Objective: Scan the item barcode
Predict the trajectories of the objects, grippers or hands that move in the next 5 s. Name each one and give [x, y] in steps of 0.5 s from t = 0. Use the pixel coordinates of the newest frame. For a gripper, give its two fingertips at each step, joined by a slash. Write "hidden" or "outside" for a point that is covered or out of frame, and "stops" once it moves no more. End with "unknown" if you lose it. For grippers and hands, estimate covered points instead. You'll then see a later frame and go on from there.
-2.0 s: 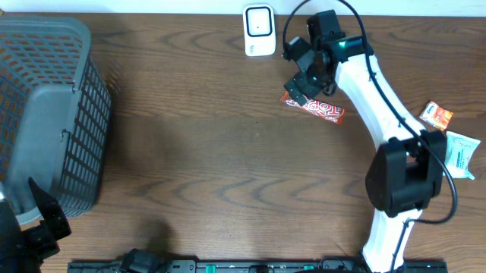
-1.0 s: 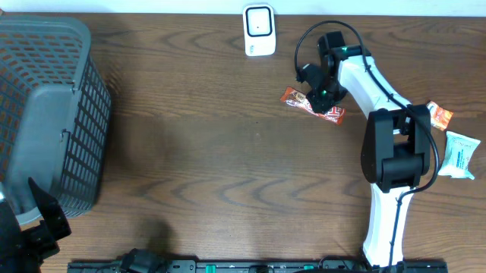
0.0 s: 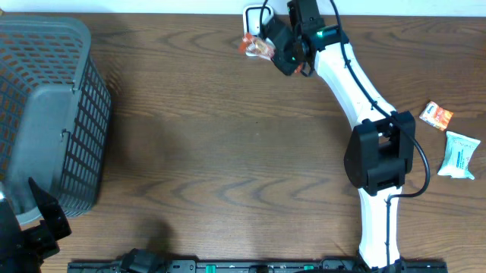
red candy bar: [272, 55] [262, 11] [256, 9] [256, 6] [258, 3] [299, 41] [407, 73] [424, 118] [422, 142] stops
robot's right gripper: [277, 53]/[277, 53] [261, 14]/[261, 14] [257, 9]/[257, 9] [257, 11]/[257, 11] [260, 8]/[260, 8] [311, 49]/[311, 49] [431, 75]/[431, 75] [415, 126]/[415, 126] [409, 135]/[447, 144] [408, 114]/[457, 133] [440, 142]/outside

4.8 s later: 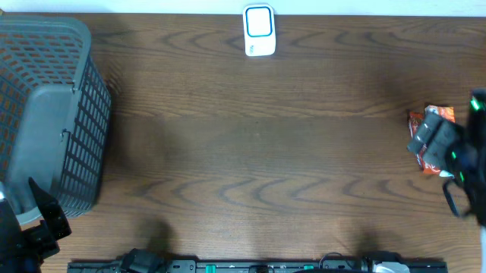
robot's left gripper: outside/[29, 180] outside/[29, 180] outside/[29, 180] outside/[29, 180] outside/[29, 180] outside/[29, 180] outside/[29, 180] outside/[29, 180] outside/[29, 180] [23, 191]/[91, 186] [73, 181]/[128, 176]
robot's right gripper: [428, 128]/[481, 153] [448, 158]/outside [471, 186]/outside [422, 144]/[462, 157] [403, 141]/[443, 148] [380, 142]/[419, 149] [364, 151]/[403, 157] stops

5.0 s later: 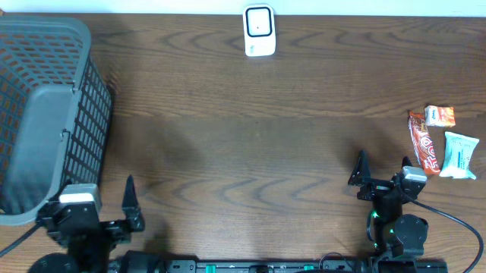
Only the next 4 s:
robot's left gripper: [73, 181]/[128, 176] [102, 164]/[146, 157] [112, 166]/[152, 158] [113, 167]/[152, 158] [111, 165]/[150, 156] [117, 161]/[158, 157] stops

